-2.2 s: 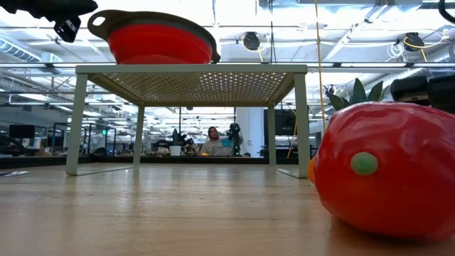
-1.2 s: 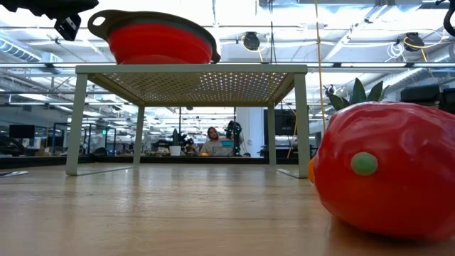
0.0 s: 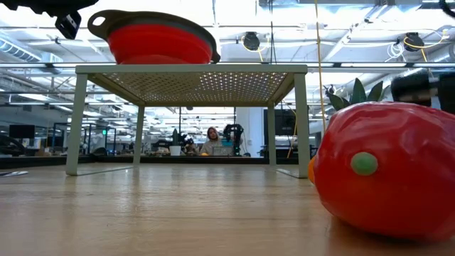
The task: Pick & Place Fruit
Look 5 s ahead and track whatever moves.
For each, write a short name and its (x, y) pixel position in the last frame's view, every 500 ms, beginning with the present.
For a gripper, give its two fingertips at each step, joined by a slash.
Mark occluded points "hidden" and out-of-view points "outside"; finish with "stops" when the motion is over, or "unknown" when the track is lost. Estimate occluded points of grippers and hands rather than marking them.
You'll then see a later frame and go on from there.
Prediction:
robot's left gripper: outside (115, 3)/(115, 3) (100, 7)/(100, 6) (93, 9)/(92, 9) (93, 10)/(93, 10) (93, 10)/(93, 9) (93, 10)/(93, 9) (93, 10)/(93, 10) (93, 10)/(93, 10) (94, 10)/(92, 9) outside
robot's right gripper: outside outside/(447, 110) (387, 31)/(361, 47) outside outside outside outside outside outside outside outside

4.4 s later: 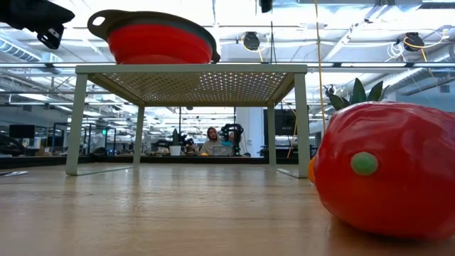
robot's left gripper: (94, 10)/(92, 9) outside outside outside outside outside outside outside outside outside outside
robot's right gripper: outside outside outside outside outside outside outside outside outside (200, 8)/(209, 4) (204, 12)/(208, 12)

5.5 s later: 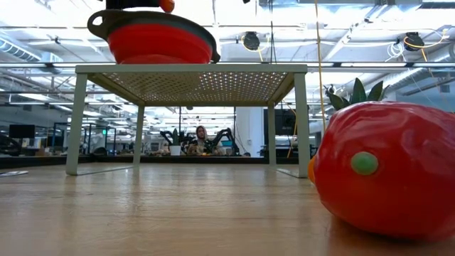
red-orange peach: (166, 4) (166, 18) hidden hidden hidden hidden hidden hidden hidden hidden hidden
robot's left gripper: outside (177, 11)/(177, 10) (174, 13)/(174, 13) (182, 29)/(182, 29) (173, 39)/(174, 39) (172, 41)/(173, 41) (172, 48)/(172, 47) (173, 52)/(173, 51) (172, 55)/(175, 52) (165, 37)/(170, 29) (146, 5)/(148, 0)
robot's right gripper: outside outside outside outside (318, 4)/(318, 4) (339, 19)/(339, 19) (343, 16)/(343, 16) stops

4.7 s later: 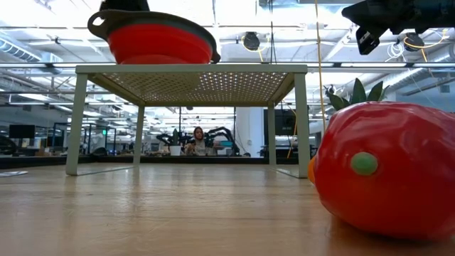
robot's left gripper: (158, 22)/(162, 15) outside (137, 1)/(137, 1) (123, 3)/(123, 2) (106, 4)/(106, 4) (97, 1)/outside (98, 14)/(97, 12) (95, 14)/(94, 13) (88, 16)/(87, 14) stops
robot's right gripper: (342, 14)/(342, 14) (343, 14)/(343, 14) (343, 14)/(343, 14) (336, 17)/(336, 17) (336, 2)/(336, 2) outside outside outside (340, 28)/(340, 28) (337, 50)/(324, 49) (354, 46)/(322, 46)

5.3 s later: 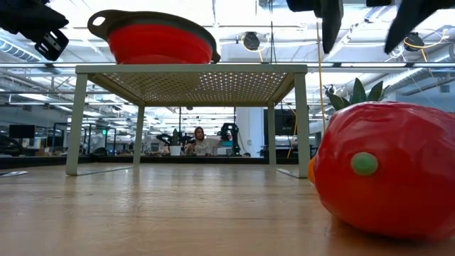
robot's right gripper: (370, 48)/(322, 49) (363, 97)/(314, 90) (348, 134)/(303, 125) (347, 158)/(303, 147) (352, 168)/(313, 158) (335, 160)/(307, 151) (280, 66)/(259, 61) outside outside outside outside

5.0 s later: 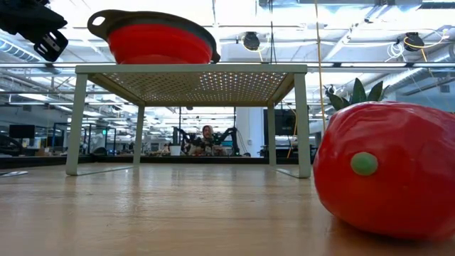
robot's left gripper: (86, 16)/(84, 14) (86, 17)/(84, 14) (86, 16)/(84, 14) (86, 16)/(84, 14) (86, 16)/(84, 14) (86, 16)/(84, 14) outside outside outside outside outside
robot's right gripper: outside outside outside outside outside outside/(202, 0) outside/(200, 4) outside/(200, 4) outside outside outside

